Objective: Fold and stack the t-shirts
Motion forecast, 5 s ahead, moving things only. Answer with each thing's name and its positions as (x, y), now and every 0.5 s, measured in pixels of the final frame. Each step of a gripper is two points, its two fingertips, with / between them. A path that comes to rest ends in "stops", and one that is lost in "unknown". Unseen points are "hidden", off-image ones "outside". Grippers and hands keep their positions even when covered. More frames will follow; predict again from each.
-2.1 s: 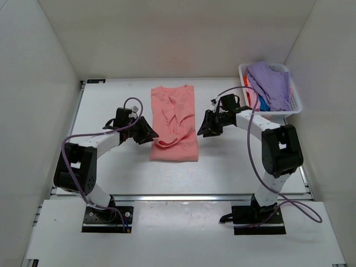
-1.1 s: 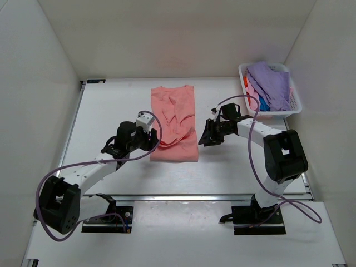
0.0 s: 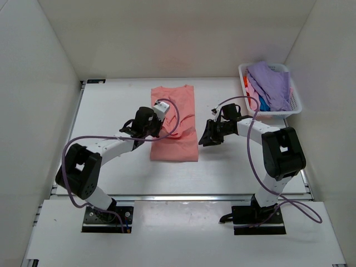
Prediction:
salmon pink t-shirt: (174, 123) (171, 123) (170, 123) (171, 123) (170, 124) (169, 125) (169, 125) (168, 120) (166, 113) stops
robot's left gripper: (160, 127)/(160, 127) (149, 125)/(149, 125) (143, 122)/(151, 122) (141, 153)/(150, 152) (148, 156)/(148, 156) (151, 175)/(151, 175) (149, 151)/(149, 151) (149, 93)/(151, 91) (145, 113)/(152, 109) (143, 109)/(151, 105) (144, 115)/(152, 111)
robot's right gripper: (199, 143)/(203, 145) (201, 142)/(204, 144) (196, 144)/(202, 145) (185, 159)/(192, 161) (187, 160)/(188, 160) (196, 174)/(197, 175) (196, 157)/(197, 158) (189, 91)/(195, 94) (196, 93)/(205, 95) (218, 74)/(228, 75) (207, 103)/(213, 105)

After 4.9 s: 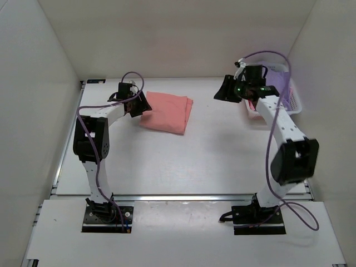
salmon pink t-shirt: (166, 113) (167, 114) (167, 115) (167, 115) (167, 115) (169, 114) (174, 113) (176, 113) (176, 114) (173, 114) (129, 107)
robot's left gripper: (143, 113)/(151, 109) (151, 126)/(159, 123) (151, 124)/(159, 120) (144, 123)/(151, 118) (142, 126)/(149, 121) (141, 129)/(149, 124) (141, 129)/(148, 123) (144, 104)/(153, 100) (153, 110)/(164, 109) (159, 111)/(159, 111) (114, 109)/(115, 109)
robot's right gripper: (214, 98)/(221, 99) (191, 110)/(195, 112) (185, 103)/(190, 105) (181, 101)/(185, 103) (181, 101)/(182, 102) (185, 99)/(186, 100) (194, 100)/(195, 100) (200, 101)/(209, 102) (219, 70)/(229, 72) (240, 57)/(251, 60) (262, 87)/(272, 91)

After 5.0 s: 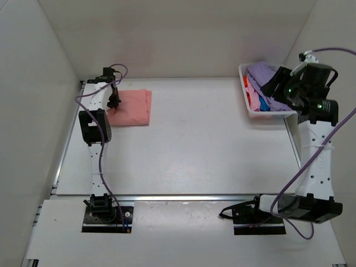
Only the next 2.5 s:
salmon pink t-shirt: (129, 107) (116, 101) (110, 97) stops
robot's left gripper: (114, 109)/(115, 109) (99, 103)/(99, 103) (93, 99)/(94, 98) (83, 105)/(97, 99) (93, 106)/(109, 100) (121, 134)/(137, 130)
robot's right gripper: (262, 87)/(272, 91) (239, 113)/(248, 116) (230, 109)/(239, 112) (224, 116)/(238, 120) (220, 129)/(236, 133) (222, 136)/(238, 140)

